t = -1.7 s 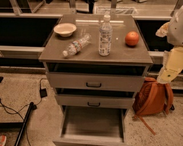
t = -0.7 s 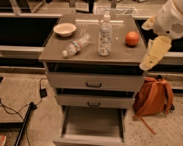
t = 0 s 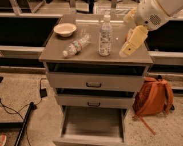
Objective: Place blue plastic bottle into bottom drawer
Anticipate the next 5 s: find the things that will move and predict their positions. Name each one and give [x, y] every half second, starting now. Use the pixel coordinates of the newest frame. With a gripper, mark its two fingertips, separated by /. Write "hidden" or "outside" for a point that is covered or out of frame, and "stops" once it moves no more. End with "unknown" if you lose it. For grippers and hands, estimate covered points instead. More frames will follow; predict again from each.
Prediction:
clear plastic bottle with blue label: [105, 36] [105, 36] [105, 36] [105, 36] [105, 36] [105, 36] [103, 36] [98, 38] [93, 42] [94, 54] [94, 66]
robot gripper with yellow fingers: [122, 55]/[124, 19] [112, 56]/[118, 22] [106, 54]/[117, 25] [103, 50]/[116, 25] [98, 45]/[109, 26] [97, 42]/[106, 26] [96, 39]/[102, 28] [94, 39]/[99, 30] [90, 45]/[97, 32] [92, 59]/[97, 41] [93, 72]/[96, 51]

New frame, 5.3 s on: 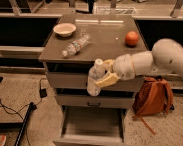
clear plastic bottle with blue label: [96, 78] [103, 92] [106, 96] [102, 104] [100, 113] [99, 118] [96, 120] [90, 128] [88, 131] stops
robot gripper with yellow fingers: [95, 84]/[99, 65] [102, 96]/[106, 81] [105, 100]/[109, 86] [101, 107]/[104, 94] [99, 117]/[101, 104] [97, 122]/[100, 109] [96, 125]/[98, 112] [89, 132]/[91, 120] [87, 135]/[89, 124] stops

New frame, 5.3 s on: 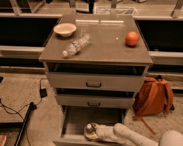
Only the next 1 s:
robot gripper with yellow fingers: [87, 136]/[90, 124] [88, 142]/[93, 120] [92, 145]/[96, 118]

